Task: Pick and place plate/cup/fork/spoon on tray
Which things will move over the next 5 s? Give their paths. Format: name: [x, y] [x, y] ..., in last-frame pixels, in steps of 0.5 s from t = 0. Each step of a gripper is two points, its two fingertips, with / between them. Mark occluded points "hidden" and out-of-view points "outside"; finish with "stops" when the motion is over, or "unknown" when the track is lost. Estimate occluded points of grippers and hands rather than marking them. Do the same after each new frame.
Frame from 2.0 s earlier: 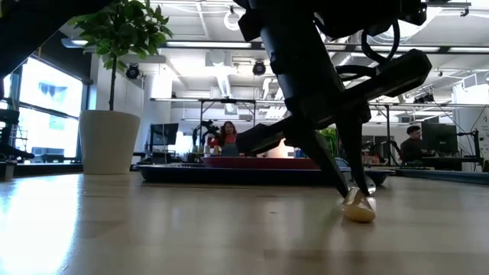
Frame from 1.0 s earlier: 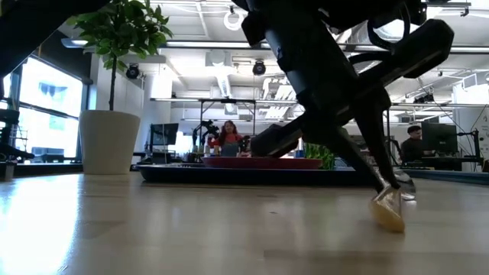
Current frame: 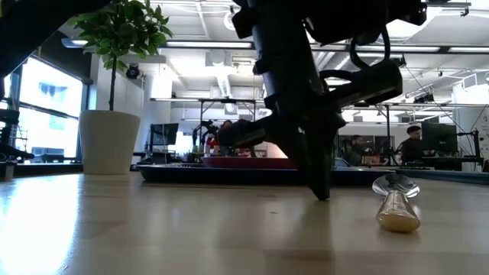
robot's left gripper: [321, 199]/[321, 199] [316, 199]/[333, 196] [355, 142]/[372, 134] [403, 63]/[412, 57] [347, 58]/[347, 58] [345, 12]/[345, 12] [357, 21]/[358, 21] [408, 32]/[434, 12] [388, 78]/[416, 59] [373, 116]/[404, 100] [373, 133]/[402, 119]
robot's right gripper: [372, 21]/[374, 28] [371, 21]/[373, 28] [370, 22]/[372, 29] [370, 22]/[372, 29] [370, 23]/[373, 29] [383, 36]/[387, 41] [391, 41]/[396, 46] stops

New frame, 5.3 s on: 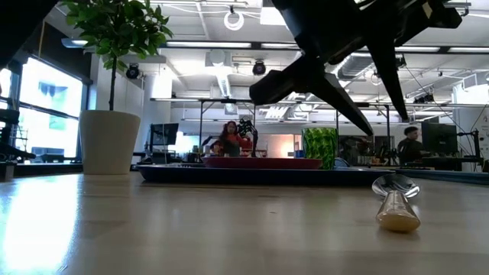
spoon with wooden handle: [397, 203] [397, 203] [397, 203] [397, 203] [397, 203] [397, 203] [397, 203] [397, 203] [397, 203] [382, 201] [359, 197]
robot's left gripper: [373, 132]/[402, 118] [377, 137]/[402, 126] [397, 177]/[427, 166] [384, 175]/[410, 166] [335, 120]/[355, 112] [237, 99]/[249, 96] [174, 88]/[178, 87] [154, 77]/[155, 75] [151, 53]/[150, 48] [152, 50]/[151, 45] [161, 55]/[160, 50]
robot's right gripper: [390, 42]/[395, 47] [390, 42]/[395, 47] [389, 43]/[395, 48] [389, 45]/[395, 50] [432, 24]/[438, 31] [461, 19]/[465, 28] [467, 63]/[472, 73] [454, 160]/[464, 163] [427, 200]/[438, 200] [398, 203]/[410, 204] [373, 200]/[383, 200]

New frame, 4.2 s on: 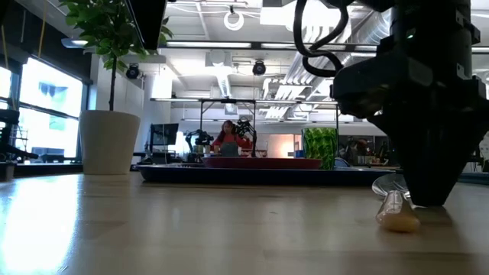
spoon with wooden handle: [397, 203] [373, 199] [349, 195] [339, 193] stops
robot's left gripper: [151, 51]/[151, 45] [154, 51]/[154, 46] [163, 56]/[162, 51] [159, 54]/[159, 49] [163, 57]/[164, 53] [202, 68]/[212, 61] [247, 68]/[260, 60] [272, 82]/[287, 74] [327, 100]/[346, 89] [326, 133]/[360, 118] [319, 169]/[357, 160]
robot's right gripper: [419, 206]/[430, 206] [388, 202]/[399, 202] [369, 199]/[379, 199] [394, 133]/[405, 139] [392, 41]/[402, 51] [409, 11]/[416, 21] [416, 15]/[421, 25] [417, 16]/[422, 26] [415, 15]/[420, 25] [409, 19]/[415, 28] [405, 24]/[411, 32]

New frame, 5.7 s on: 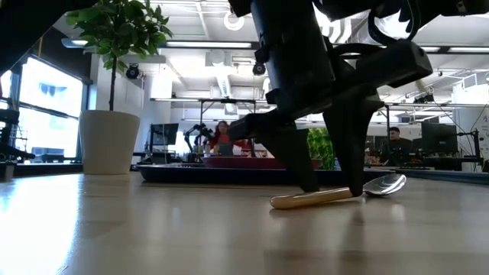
spoon with wooden handle: [339, 193] [327, 192] [324, 189] [323, 186] [324, 170] [294, 124] [273, 94] [253, 81] [235, 73] [229, 78] [219, 76]
robot's left gripper: [313, 202]/[349, 200] [306, 201]/[317, 202] [305, 205]/[314, 206] [311, 197]/[321, 196] [314, 174]/[324, 171] [286, 130]/[294, 127] [270, 97]/[278, 93] [242, 76]/[247, 74] [228, 75]/[233, 73] [222, 80]/[227, 80] [213, 81]/[217, 81]
robot's right gripper: [404, 24]/[410, 32] [403, 24]/[410, 32] [400, 24]/[406, 32] [400, 24]/[406, 32] [403, 23]/[409, 32] [402, 16]/[408, 26] outside outside outside outside outside

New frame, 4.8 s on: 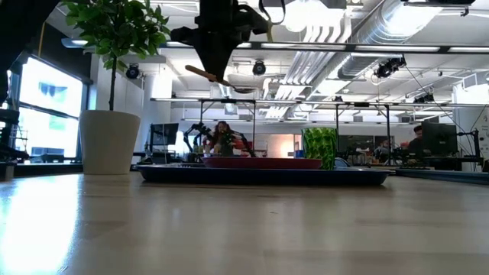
spoon with wooden handle: [220, 79] [217, 70] [174, 62] [169, 100] [176, 127] [184, 152] [188, 163] hidden hidden hidden hidden
robot's left gripper: [213, 81]/[217, 81] [212, 72]/[216, 72] [172, 66]/[176, 64] [166, 102]/[171, 101] [174, 127]/[179, 127] [183, 154]/[188, 153] [187, 170]/[192, 169] [190, 175]/[194, 174] [186, 176]/[199, 174] [185, 177]/[200, 174] [187, 169]/[201, 166]
robot's right gripper: outside outside outside outside/[394, 4] [376, 8]/[382, 16] [377, 17]/[383, 25] stops

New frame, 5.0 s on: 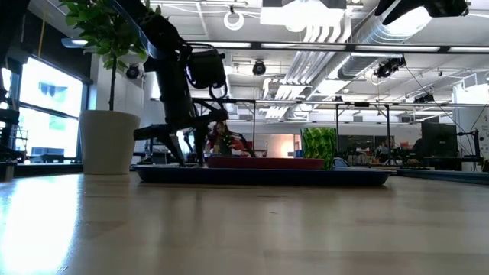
robot's left gripper: [187, 169]/[201, 166] [180, 151]/[194, 147] [193, 81]/[203, 72] outside [132, 24]/[122, 7] [116, 56]/[105, 42] [113, 67]/[100, 54] [112, 76]/[101, 61] stops
robot's right gripper: [378, 17]/[384, 25] [378, 17]/[384, 25] [373, 19]/[378, 25] [362, 12]/[367, 19] [348, 2]/[353, 10] [348, 2]/[353, 9] outside/[349, 2] outside outside [409, 35]/[400, 43] [408, 53]/[399, 60]

